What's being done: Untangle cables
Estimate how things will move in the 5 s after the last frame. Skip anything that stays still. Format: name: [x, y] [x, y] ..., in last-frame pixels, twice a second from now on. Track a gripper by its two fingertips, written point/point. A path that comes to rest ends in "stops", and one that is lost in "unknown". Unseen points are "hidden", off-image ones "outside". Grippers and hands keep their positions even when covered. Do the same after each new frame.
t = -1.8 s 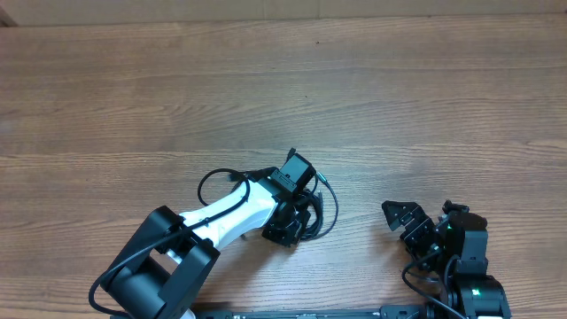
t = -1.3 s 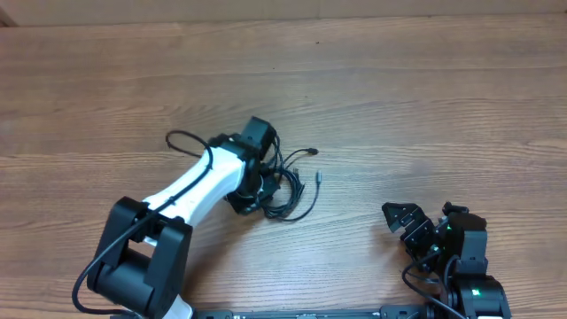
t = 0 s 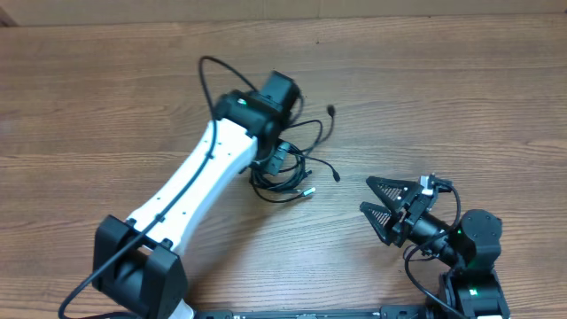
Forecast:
tangled black cable bundle: [286, 167] [326, 186] [332, 179] [338, 172] [347, 171] [362, 178] [377, 184] [374, 175] [313, 171] [279, 178] [264, 184]
robot's left gripper: [260, 160]/[262, 161] [292, 170]/[294, 171] [305, 173]/[306, 174] [294, 162]/[295, 163] [301, 154]/[302, 154] [340, 164]/[342, 164] [382, 180]/[382, 181] [376, 168]/[377, 168] [303, 150]/[304, 150] [267, 167]/[278, 154] [241, 173]/[274, 142]
robot's right gripper: [366, 182]/[361, 204] [361, 173]/[357, 201] [353, 190]/[353, 196] [350, 194]/[350, 194] [348, 172]/[349, 172] [354, 167]/[354, 167] [368, 171]/[368, 171] [367, 166]/[368, 171] [357, 163]/[362, 178] [356, 168]/[362, 186] [357, 172]/[365, 195]

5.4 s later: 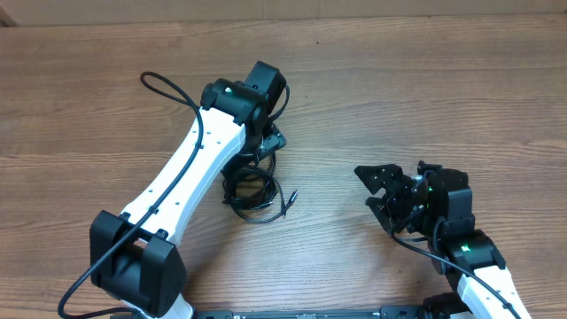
tangled black cable bundle: [254, 188] [254, 187] [254, 186] [254, 186] [254, 186] [254, 186] [254, 186] [257, 184] [263, 180] [270, 174] [277, 170]
robot's left gripper: [234, 172]/[267, 150] [224, 182]/[253, 149] [215, 141]/[250, 148] [206, 155]/[237, 169] [211, 161]/[237, 172] [220, 167]/[243, 177] [222, 172]/[243, 182] [230, 176]/[236, 178] [236, 178]/[238, 178] [253, 178]/[254, 178] [263, 186]/[263, 186]
robot's right gripper: [357, 171]/[368, 198] [357, 179]/[370, 210] [360, 182]/[374, 214] [364, 180]/[378, 213] [365, 180]/[380, 213] [366, 180]/[380, 213] [366, 180]/[380, 213] [366, 185]/[381, 219] [366, 185]/[381, 219] [360, 188]/[374, 221] [339, 194]/[356, 224]

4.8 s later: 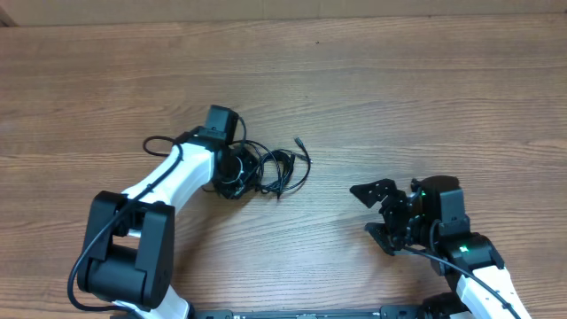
tangled black cable bundle: [275, 169] [282, 172] [283, 174] [283, 176] [283, 178] [284, 178] [285, 177] [286, 176] [287, 175] [288, 176] [289, 180]
robot's left gripper: [258, 183]/[258, 183] [267, 188]/[267, 188] [272, 192]/[272, 192] [280, 198]/[280, 197] [282, 199]/[283, 198] [285, 199]/[285, 198] [288, 195]/[288, 195] [290, 194]/[290, 194] stops
robot's right gripper: [352, 192]/[366, 224] [315, 198]/[337, 220] [287, 191]/[307, 199] [287, 195]/[306, 195] [292, 191]/[308, 187] [293, 193]/[308, 187] [293, 193]/[305, 189] [299, 193]/[299, 193] stops

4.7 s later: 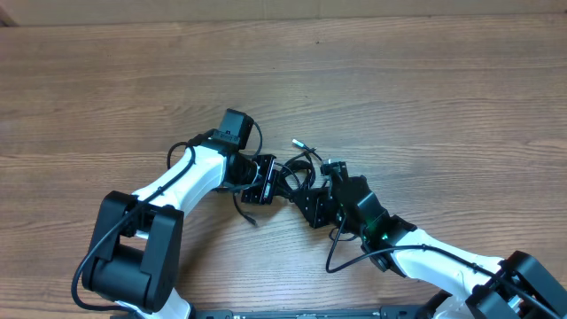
tangled black cable bundle: [288, 176] [289, 182] [285, 183] [276, 179] [276, 178] [275, 179] [275, 178] [275, 178] [275, 178] [274, 180] [252, 167]
robot's left gripper: [292, 194]/[292, 194] [293, 194]/[293, 194] [271, 195]/[271, 194] [255, 183]/[255, 183] [259, 185]/[259, 185] [259, 190]/[260, 188] [259, 191]/[259, 191] [260, 191]/[260, 191] [262, 192]/[262, 192] [261, 192]/[261, 192] [232, 171]/[232, 171]
robot's right gripper: [297, 193]/[302, 192] [304, 192]/[304, 192] [334, 205]/[334, 205] [346, 204]/[347, 204] [301, 215]/[308, 214] [282, 219]/[296, 220] [279, 201]/[292, 201] [285, 192]/[296, 192] [280, 192]/[287, 192] [277, 203]/[277, 203] [305, 232]/[305, 232]

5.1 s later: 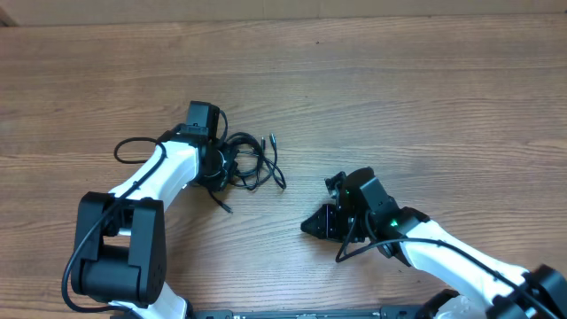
tangled black cable bundle: [247, 164] [272, 176] [277, 180] [278, 184] [272, 188] [274, 185] [282, 176] [289, 161] [290, 164] stops
robot's left gripper: [233, 172]/[233, 172] [259, 187]/[260, 187] [269, 193]/[269, 193] [271, 193]/[271, 193] [254, 194]/[256, 191] [235, 200]/[236, 199] [270, 190]/[271, 190] [276, 147]/[276, 147] [264, 173]/[283, 171] [234, 180]/[274, 171] [268, 150]/[269, 150]
robot's right gripper: [304, 227]/[305, 227] [278, 220]/[292, 217] [272, 199]/[285, 197] [276, 199]/[276, 199] [269, 204]/[269, 204] [320, 159]/[320, 159] [354, 158]/[354, 159] [371, 173]/[377, 178] [355, 172]/[363, 181] [356, 157]/[374, 171] [375, 166]/[401, 186]

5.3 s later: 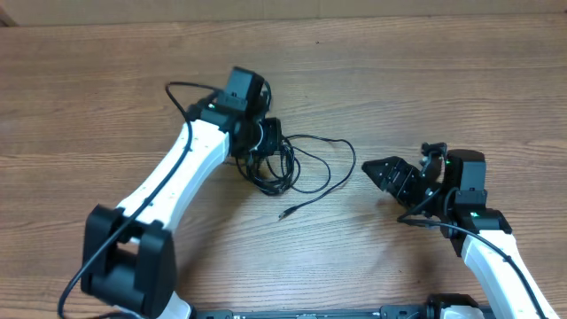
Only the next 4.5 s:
tangled black cable bundle: [288, 166] [296, 133] [299, 159] [297, 161] [299, 181] [297, 189] [299, 185] [307, 174] [331, 164] [313, 174]
robot's left gripper: [276, 144]/[277, 144] [279, 105]/[279, 105] [296, 120]/[297, 120] [303, 125]/[303, 125] [302, 131]/[302, 131] [231, 138]/[268, 138] [258, 162]/[284, 154] [271, 175]/[284, 172] [299, 169]/[303, 168] [253, 177]/[258, 177]
robot's right gripper: [364, 165]/[385, 182] [319, 161]/[342, 169] [308, 155]/[332, 165] [293, 166]/[313, 174] [314, 196]/[314, 196] [315, 193]/[315, 193] [308, 186]/[308, 186] [318, 174]/[318, 174] [351, 155]/[351, 155] [383, 141]/[383, 141]

